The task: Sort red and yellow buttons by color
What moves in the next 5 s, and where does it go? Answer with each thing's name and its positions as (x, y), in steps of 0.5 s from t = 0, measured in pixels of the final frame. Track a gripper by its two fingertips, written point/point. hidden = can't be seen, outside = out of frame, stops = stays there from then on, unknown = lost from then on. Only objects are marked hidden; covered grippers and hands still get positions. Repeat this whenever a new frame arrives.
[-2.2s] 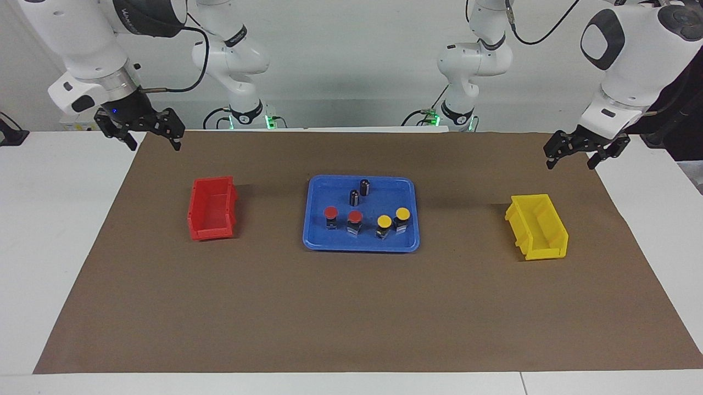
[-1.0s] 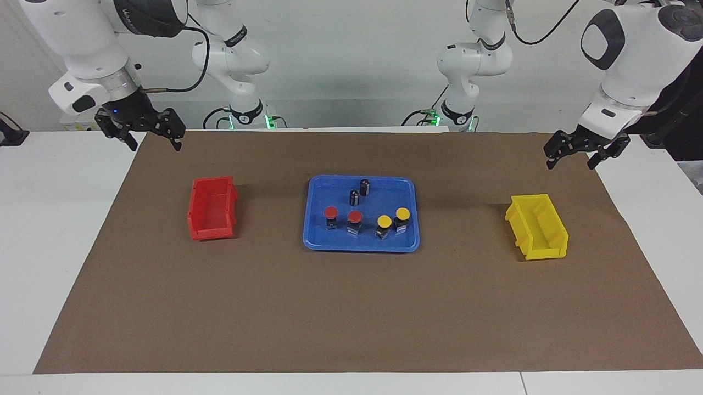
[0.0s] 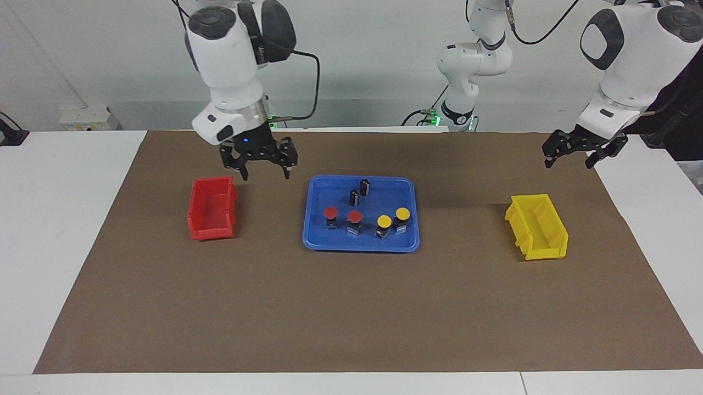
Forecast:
red push button: (331, 217) (331, 217) (331, 217) (331, 217) (331, 217) (331, 217) (288, 213) (226, 209) (212, 207) stops
robot's left gripper: (550, 165)/(588, 165) (545, 165)/(582, 165) (545, 164)/(581, 163) (545, 163)/(581, 163) (545, 162)/(580, 162) (544, 162)/(580, 161) (538, 166)/(573, 163) (427, 190)/(456, 188) (394, 209)/(417, 209) (393, 214)/(416, 213) (392, 216)/(413, 215)
robot's right gripper: (247, 178)/(285, 177) (290, 209)/(324, 208) (307, 210)/(339, 207) (311, 214)/(342, 211) (312, 217)/(341, 215) (319, 218)/(337, 217) (306, 214)/(319, 213) (207, 204)/(221, 203) (199, 211)/(212, 209) (204, 204)/(216, 202) (205, 207)/(217, 205)

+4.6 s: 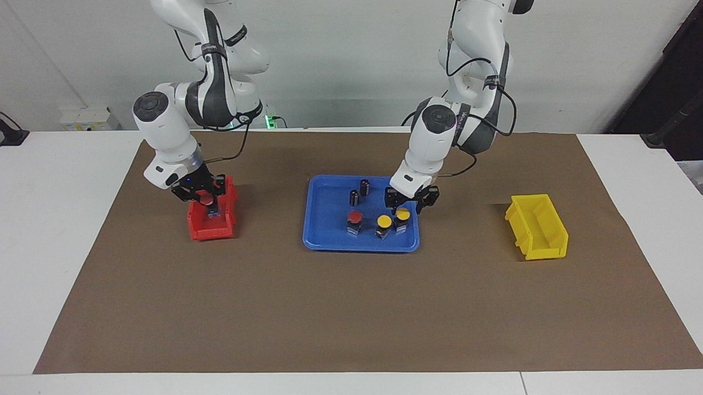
red push button: (354, 223) (354, 223) (354, 223) (354, 223) (354, 223) (354, 223) (354, 223) (354, 223) (351, 221) (322, 212) (235, 198)
yellow push button: (402, 219) (407, 214) (411, 209) (499, 209) (525, 212) (543, 214) (532, 213) stops
robot's left gripper: (393, 214)/(416, 213) (393, 216)/(412, 215) (401, 208)/(414, 207) (503, 206)/(516, 204) (554, 204)/(567, 204) (540, 211)/(553, 211) (529, 210)/(541, 211) (528, 210)/(543, 212) (537, 206)/(560, 208) (559, 176)/(595, 179) (526, 179)/(562, 179)
robot's right gripper: (204, 205)/(216, 203) (205, 207)/(217, 205) (207, 207)/(221, 205) (194, 201)/(217, 197) (244, 197)/(278, 194) (336, 219)/(369, 219) (340, 223)/(369, 224) (342, 219)/(366, 219) (345, 221)/(362, 221) (325, 213)/(339, 213) (217, 189)/(233, 188)

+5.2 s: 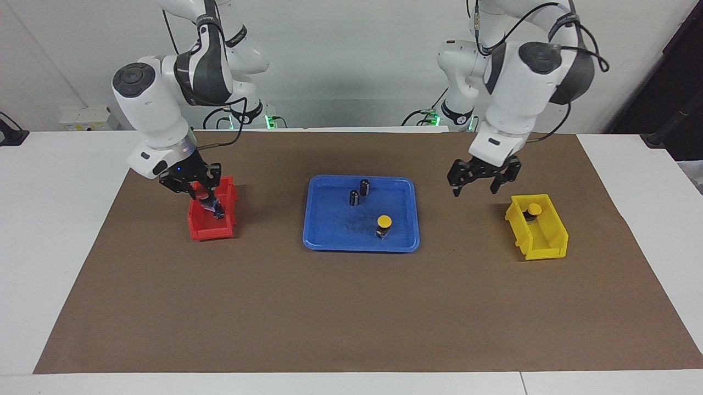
red push button: (208, 200) (208, 208) (210, 212) stops
yellow push button: (383, 226) (383, 226) (383, 226) (383, 226) (398, 228) (522, 222) (551, 225) (548, 233) (543, 237) stops
robot's left gripper: (465, 193)/(500, 190) (391, 222)/(422, 218) (373, 225)/(402, 221) (377, 225)/(392, 223) (389, 226)/(402, 224) (522, 216)/(537, 216) (554, 219)/(569, 221) (547, 227)/(561, 230) (539, 234)/(553, 236) (540, 233)/(557, 236) (542, 225)/(569, 229)
robot's right gripper: (197, 197)/(212, 194) (196, 207)/(210, 204) (200, 213)/(214, 210) (204, 217)/(217, 214) (198, 215)/(220, 209) (172, 191)/(207, 182) (147, 157)/(187, 149) (135, 157)/(176, 151) stops

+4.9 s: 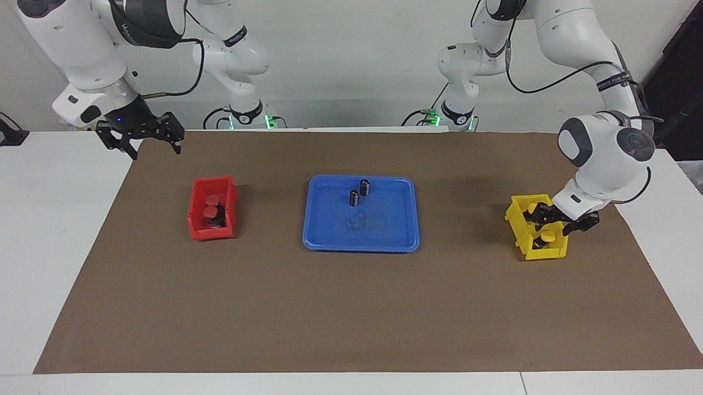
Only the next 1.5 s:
robot's left gripper: (539, 230)/(563, 234) (536, 205)/(570, 205) (546, 155)/(583, 154) (538, 141)/(575, 141)

